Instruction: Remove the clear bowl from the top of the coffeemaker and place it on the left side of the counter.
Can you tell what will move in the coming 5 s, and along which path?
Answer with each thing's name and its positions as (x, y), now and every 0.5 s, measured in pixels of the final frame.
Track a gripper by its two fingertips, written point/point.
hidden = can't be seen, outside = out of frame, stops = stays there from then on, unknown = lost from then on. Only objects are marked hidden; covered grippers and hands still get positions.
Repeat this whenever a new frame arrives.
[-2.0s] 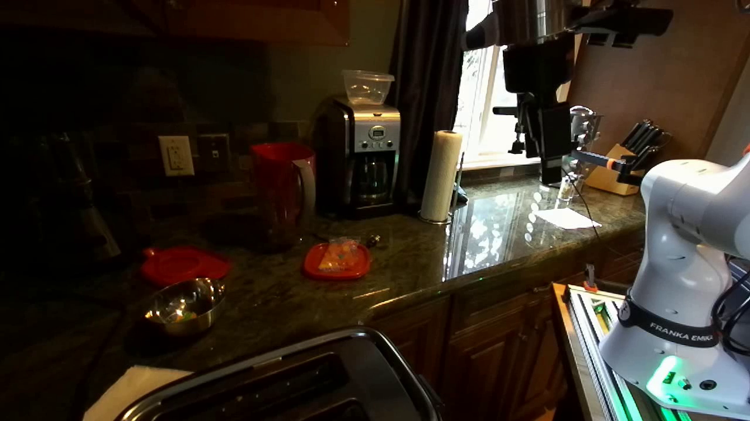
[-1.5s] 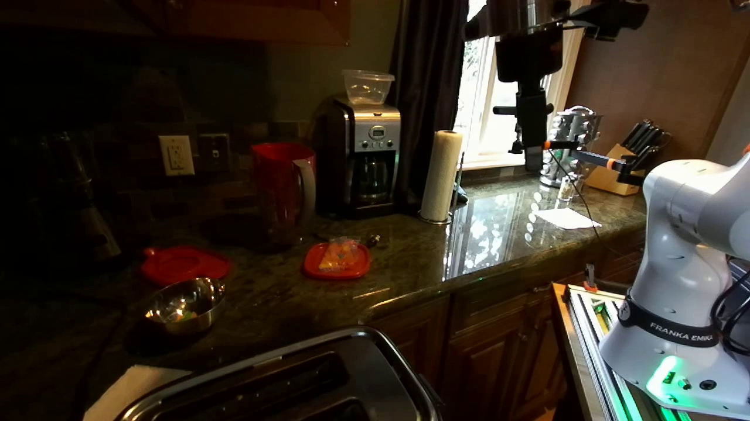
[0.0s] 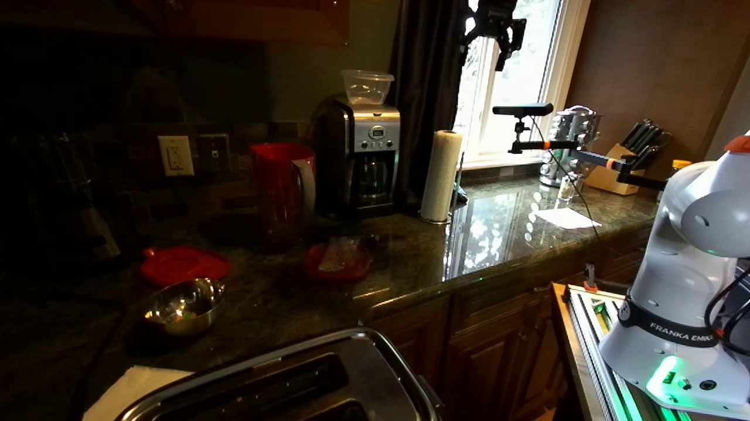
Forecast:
clear plastic bowl: (368, 88) (368, 88) (368, 88) (368, 88) (368, 88) (368, 88) (368, 88) (368, 88) (367, 88) (362, 84) (371, 65)
gripper: (498, 72)/(463, 68) (483, 64)/(447, 57) (463, 66)/(434, 51) (451, 66)/(426, 49) (442, 65)/(420, 48) (428, 71)/(405, 57) (428, 69)/(405, 55) (413, 82)/(392, 67) (395, 90)/(376, 77) (386, 86)/(380, 82) (395, 66)/(393, 65)

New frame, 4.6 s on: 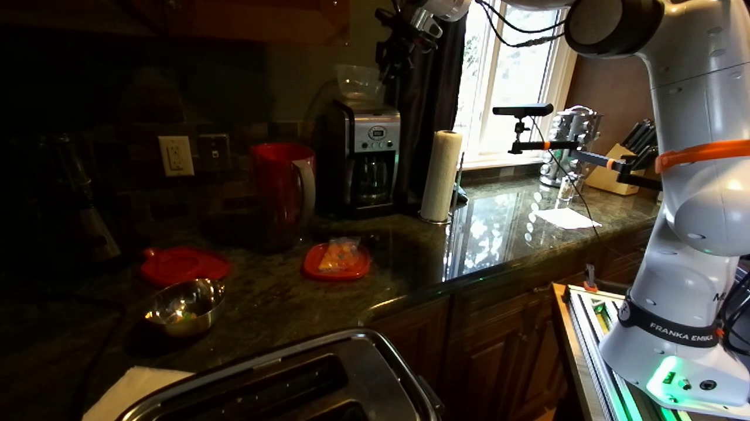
clear plastic bowl: (361, 83) (375, 61) (405, 48) (418, 75) (402, 108) (387, 128) (372, 174) (369, 206) (359, 236) (298, 291) (263, 297)
gripper: (385, 84)/(381, 81) (401, 62)/(398, 60) (433, 49)/(430, 47) (454, 71)/(451, 70) (442, 109)/(438, 108) (430, 123)/(425, 122) (414, 160)/(409, 159) (408, 184)/(403, 185) (394, 201)/(389, 202) (339, 255)/(335, 257) (310, 261)/(305, 262)

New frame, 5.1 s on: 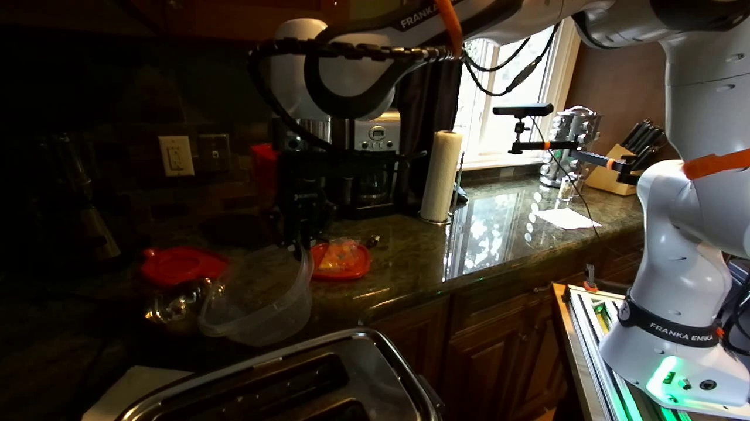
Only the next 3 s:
clear plastic bowl: (259, 297) (249, 294) (261, 297) (274, 301) (272, 315) (269, 328) (267, 334)
gripper: (306, 259)/(301, 261) (292, 255)/(288, 256) (297, 276)/(294, 277) (319, 275)/(315, 275) (316, 282)/(312, 283) (312, 297)/(308, 298) (317, 279)/(292, 286)

